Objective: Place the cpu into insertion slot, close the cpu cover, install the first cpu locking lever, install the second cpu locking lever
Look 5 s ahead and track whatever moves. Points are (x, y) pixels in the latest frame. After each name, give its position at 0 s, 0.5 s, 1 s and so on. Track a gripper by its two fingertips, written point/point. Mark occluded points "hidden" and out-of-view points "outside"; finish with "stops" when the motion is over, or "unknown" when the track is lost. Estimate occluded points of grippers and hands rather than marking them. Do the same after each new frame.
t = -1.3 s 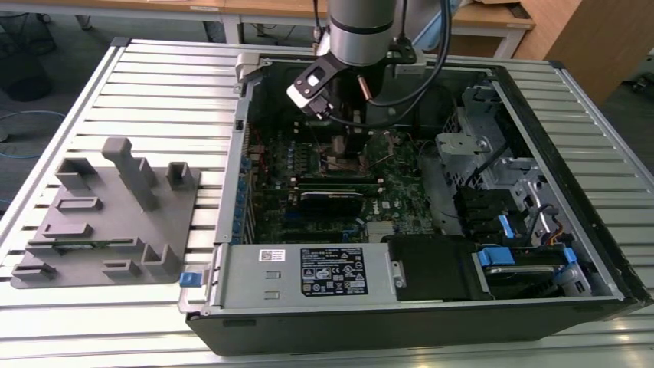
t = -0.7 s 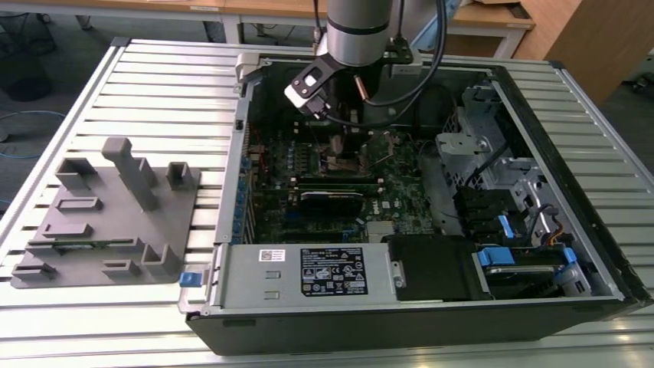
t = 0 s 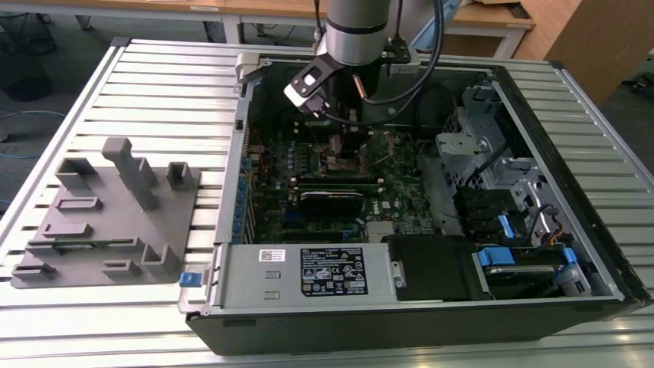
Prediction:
gripper: (348, 165)/(346, 146) (348, 167)/(345, 149) (347, 169)/(344, 151) (347, 171)/(344, 153) (346, 173)/(344, 155) stops

